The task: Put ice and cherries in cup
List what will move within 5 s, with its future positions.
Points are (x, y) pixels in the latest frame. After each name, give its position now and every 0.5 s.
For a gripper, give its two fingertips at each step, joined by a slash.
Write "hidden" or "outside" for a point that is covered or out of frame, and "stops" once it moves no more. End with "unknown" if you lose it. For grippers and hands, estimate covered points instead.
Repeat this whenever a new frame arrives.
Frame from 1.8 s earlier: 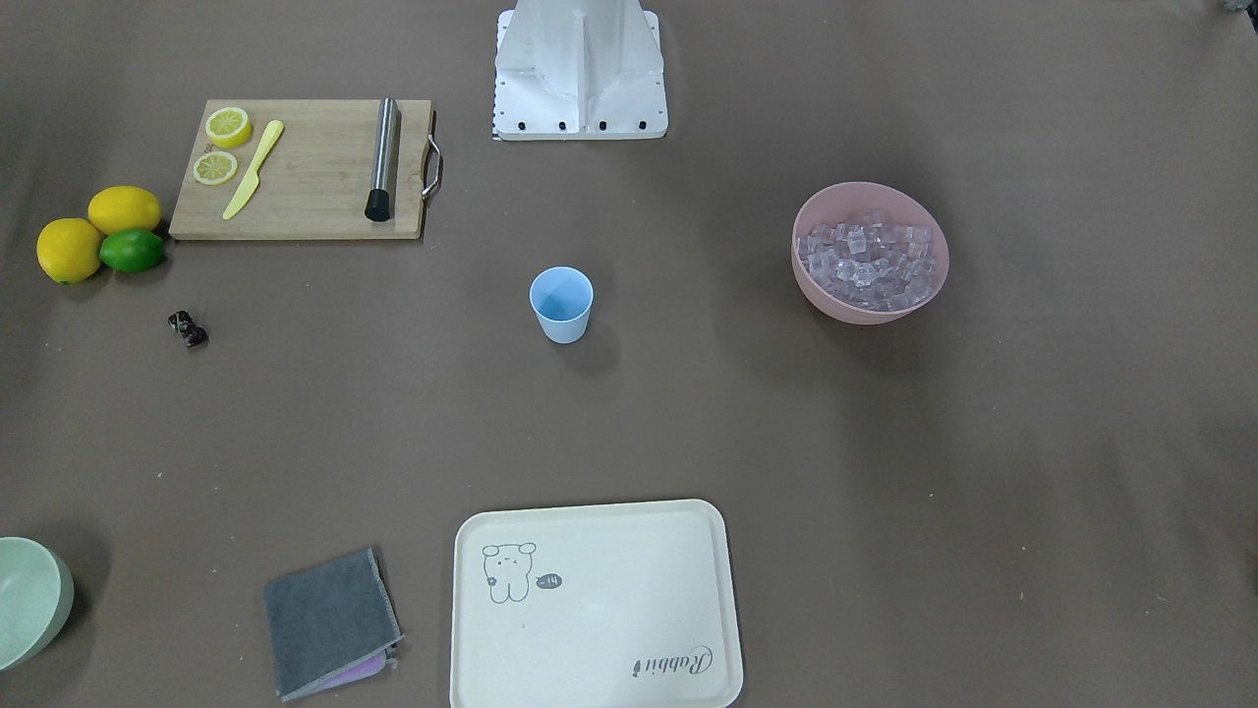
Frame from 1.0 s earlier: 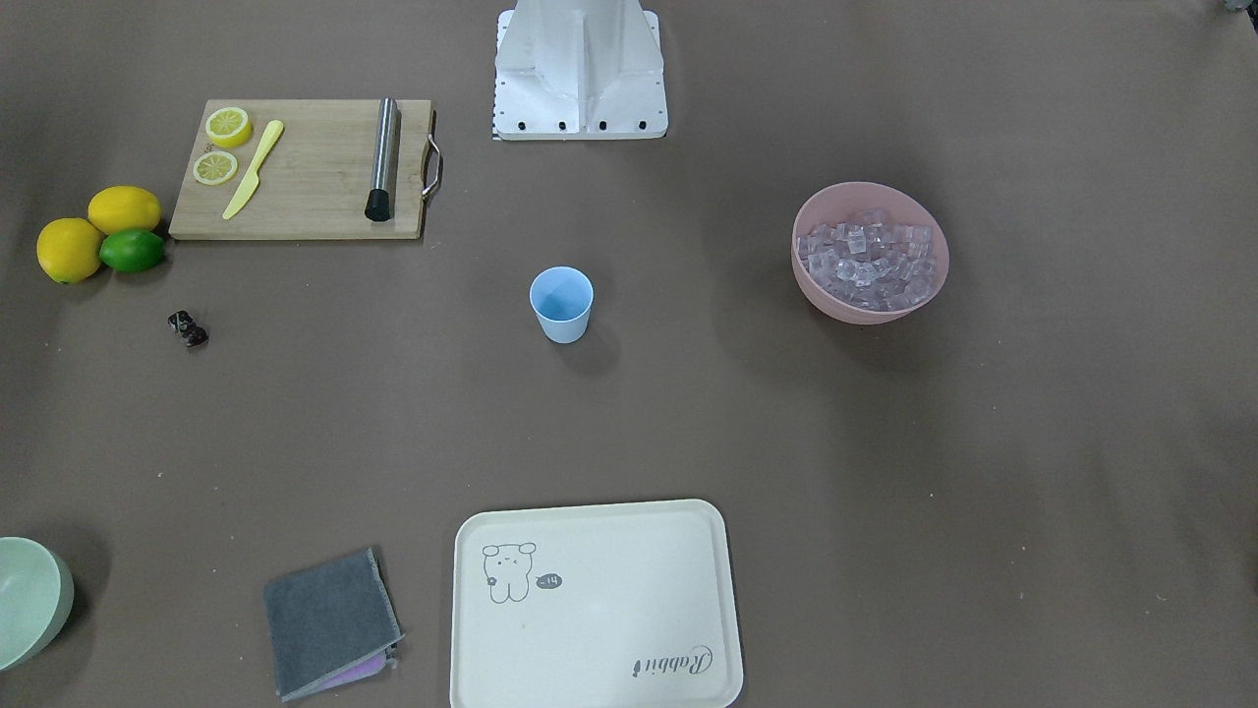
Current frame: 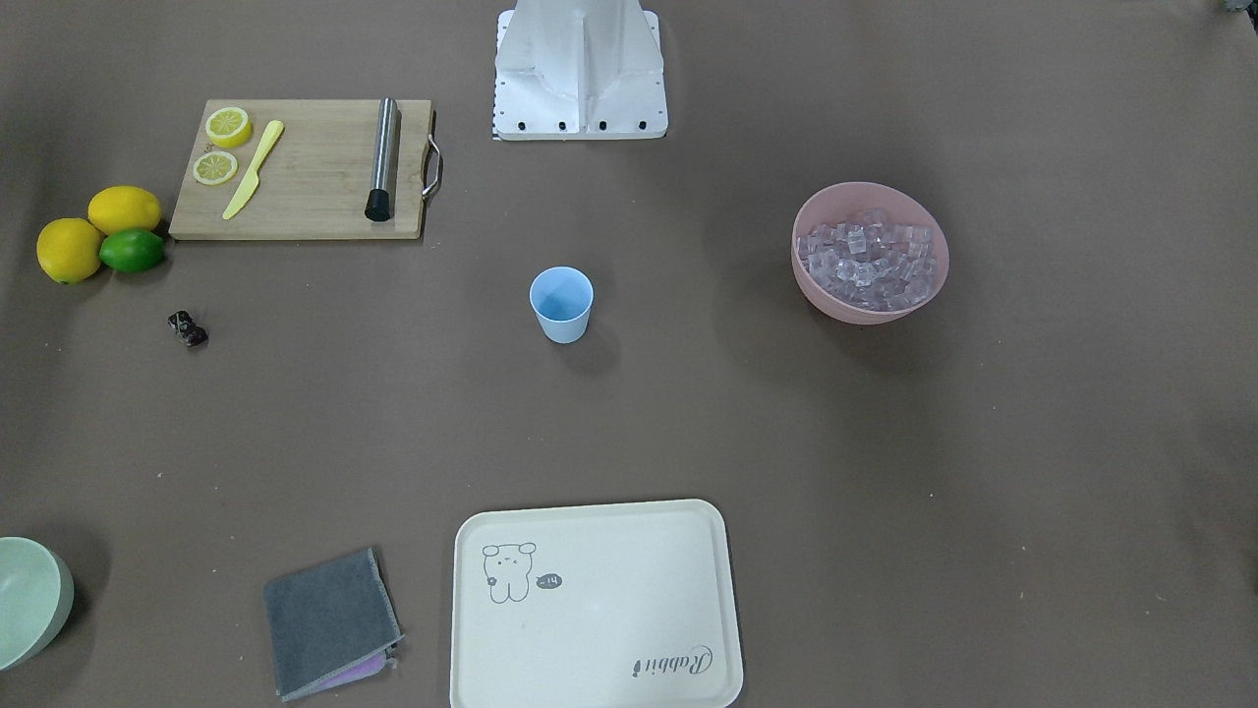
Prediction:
robot's left gripper: outside outside outside (1253, 339)/(1167, 312) (1051, 300)/(981, 277) (892, 261)/(828, 240) (884, 243)/(822, 226) (886, 240)/(827, 227) (876, 242)/(832, 232) stops
robot's right gripper: outside outside outside outside outside (15, 327)/outside stops

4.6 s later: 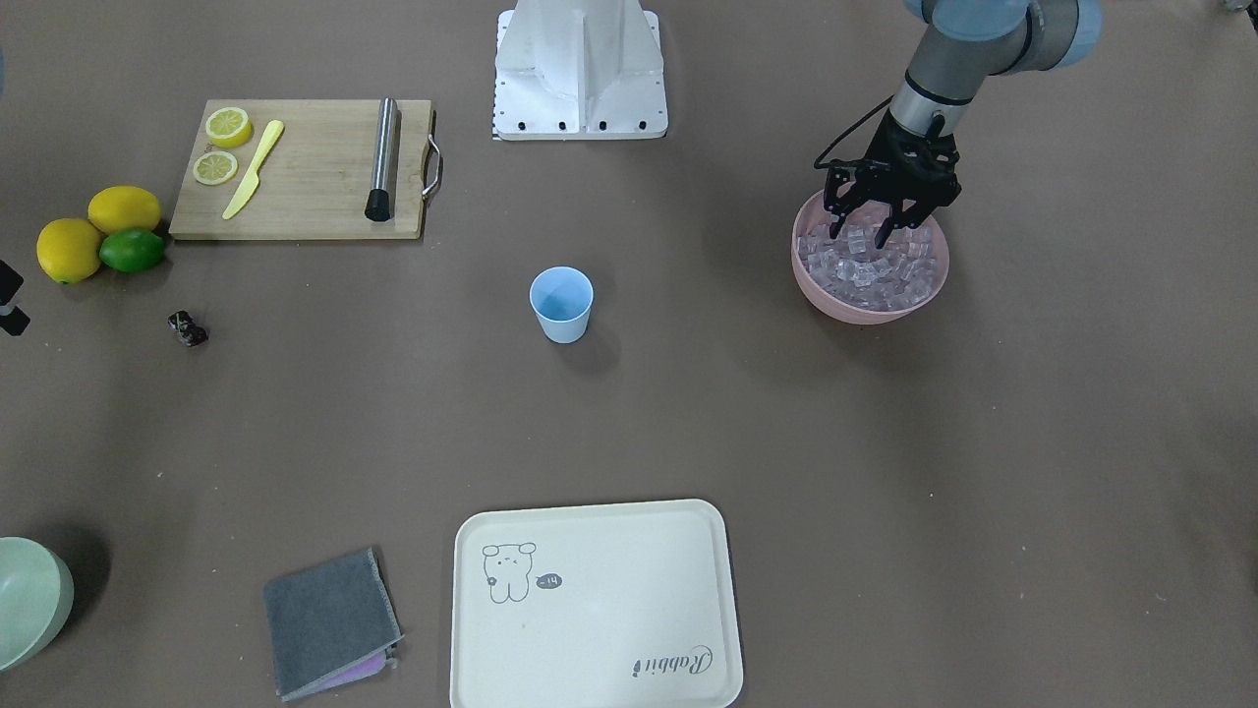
clear ice cube: (857, 242) (857, 242) (848, 237) (838, 232) (783, 231) (654, 239) (585, 259) (565, 284) (563, 309) stops
robot's left gripper: (876, 246)/(834, 236) (872, 248)/(835, 239) (870, 248)/(847, 243) (867, 241)/(852, 237) (789, 242)/(773, 237) (658, 248)/(642, 243) (576, 258)/(560, 253) (572, 276)/(556, 273) (569, 271)/(534, 264) (636, 266)/(582, 251) (790, 238)/(722, 221)

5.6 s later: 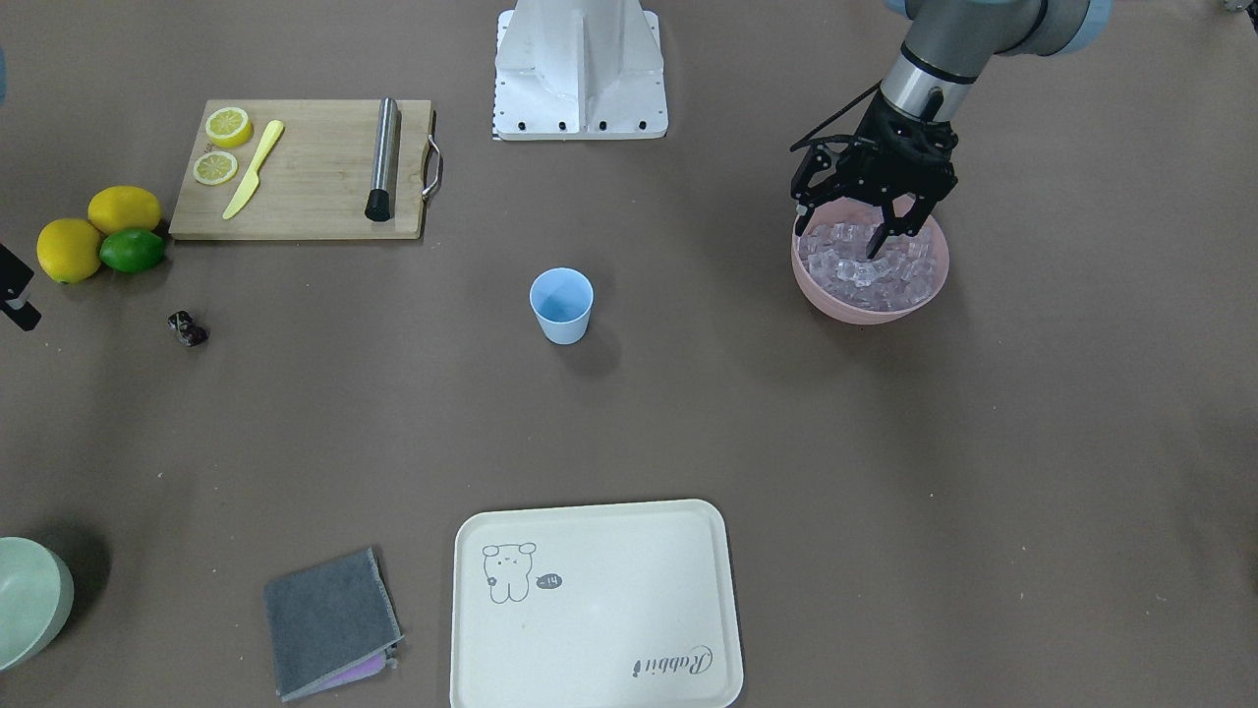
robot's left gripper: (865, 257)/(801, 235) (852, 280)/(800, 258) (850, 273)/(807, 253) (861, 274)/(820, 253) (842, 273)/(802, 252) (837, 278)/(799, 258) (833, 277)/(802, 260) (831, 276)/(807, 264) (821, 269)/(820, 268) (833, 262)/(831, 262) (853, 283)/(819, 265)

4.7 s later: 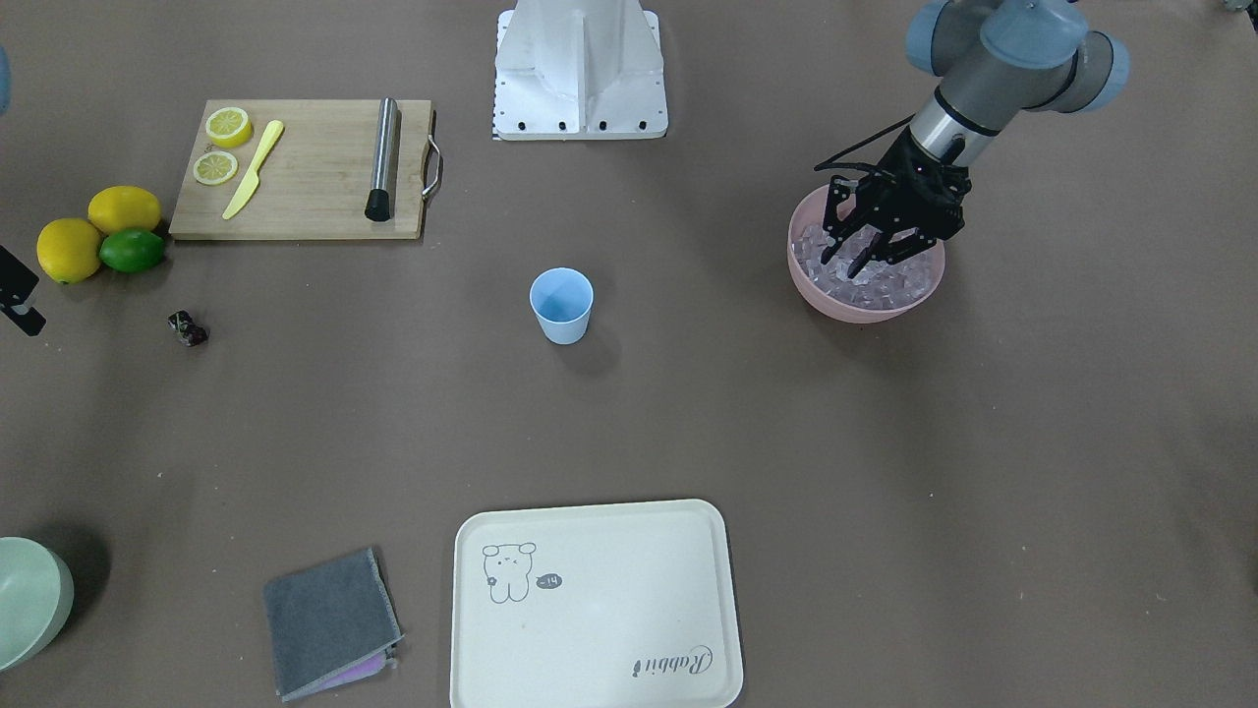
clear ice cube: (839, 271) (837, 275) (835, 278) (833, 279) (833, 279) (833, 279) (833, 279) (831, 276) (822, 266) (812, 257) (757, 258)
robot's left gripper: (845, 274)/(826, 263) (851, 287)/(816, 269) (839, 298)/(805, 280) (843, 299)/(809, 281) (842, 297)/(808, 279) (849, 296)/(815, 277) (850, 295)/(817, 275) (843, 294)/(812, 275) (833, 289)/(816, 278) (835, 268)/(818, 256) (749, 265)/(732, 255)

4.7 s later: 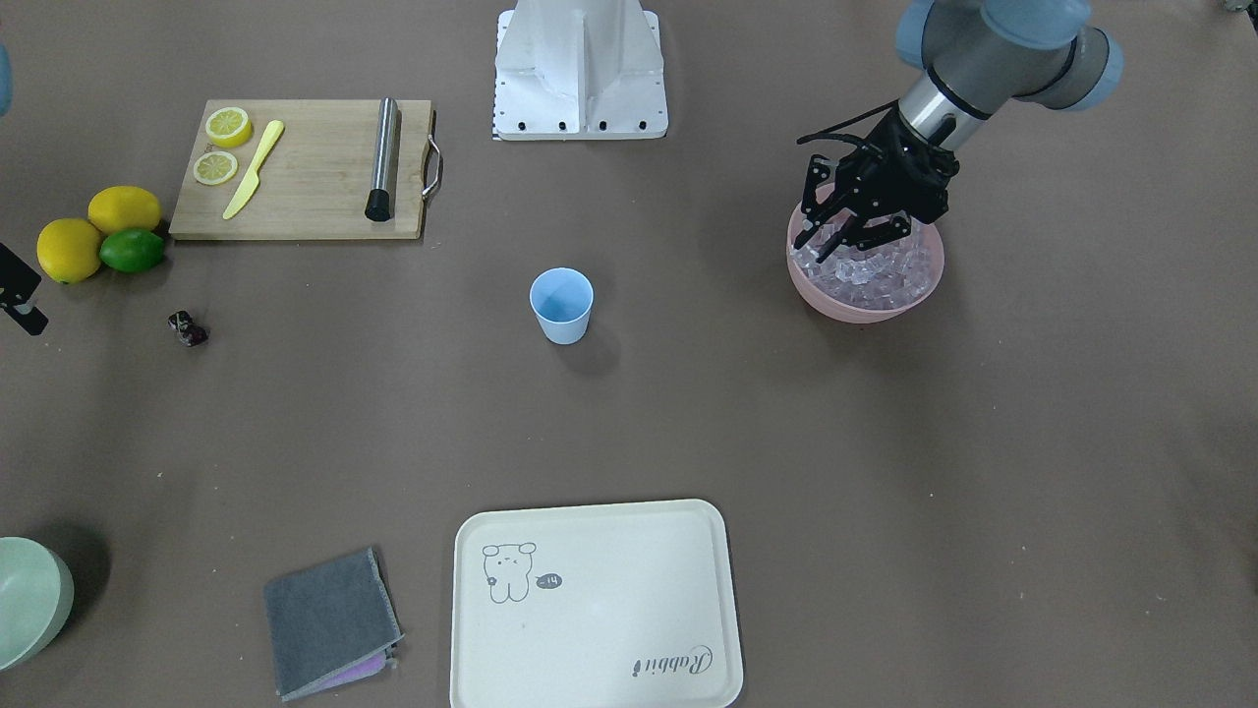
clear ice cube: (808, 252) (708, 264) (608, 277) (558, 288) (560, 297) (563, 307) stops
robot's left gripper: (814, 259)/(797, 248) (667, 269)/(649, 260) (572, 282)/(553, 273) (567, 282)/(542, 271) (631, 275)/(567, 244) (781, 270)/(716, 241) (927, 254)/(863, 214) (935, 255)/(875, 215) (941, 254)/(887, 218) (935, 249)/(889, 218) (924, 245)/(882, 215)

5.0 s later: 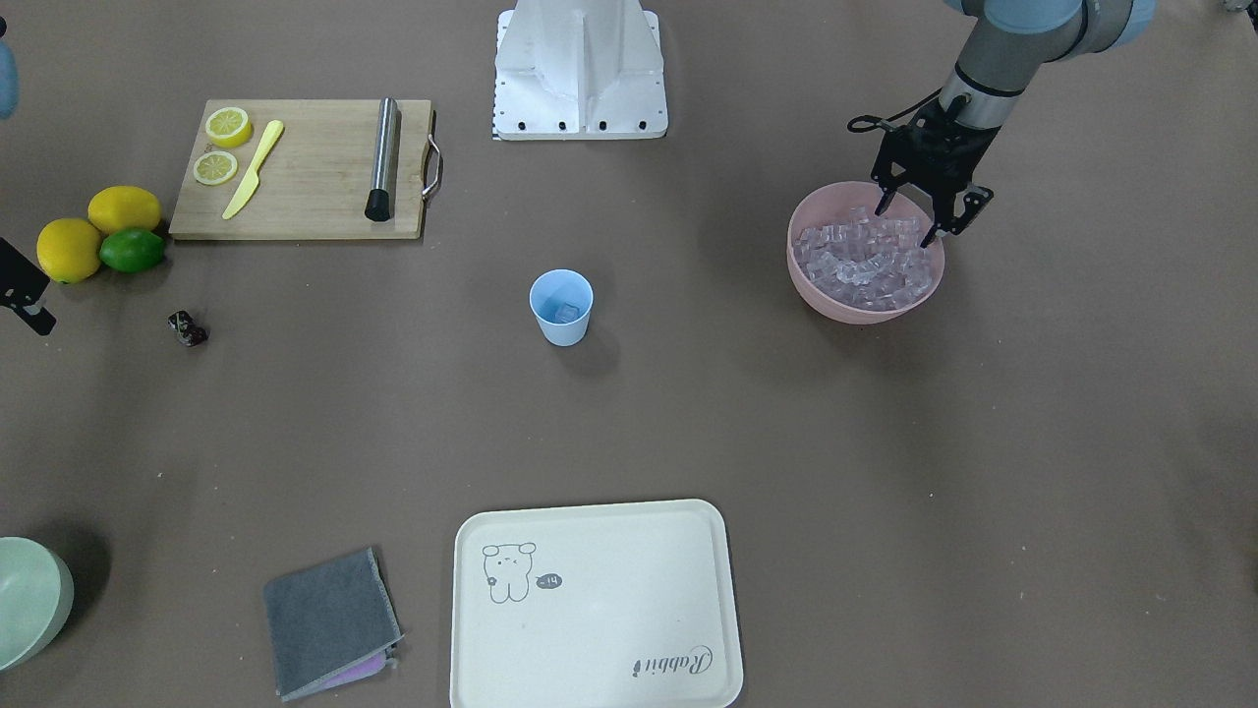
clear ice cube: (902, 236) (902, 236) (895, 231) (887, 225) (878, 219) (778, 227) (663, 237) (596, 244) (563, 258) (567, 280) (569, 300)
robot's left gripper: (924, 245)/(882, 215) (923, 246)/(883, 219) (917, 245)/(886, 223) (910, 240)/(892, 228) (893, 231)/(875, 217) (806, 247)/(786, 233) (666, 248)/(644, 236) (583, 254)/(559, 244) (571, 269)/(547, 260) (580, 280)/(545, 268) (596, 272)/(528, 248)
robot's right gripper: (44, 328)/outside (44, 329)/outside (44, 329)/outside (44, 329)/outside (44, 329)/outside (45, 330)/outside (45, 330)/outside (45, 330)/outside (46, 330)/outside (50, 330)/outside (71, 328)/outside

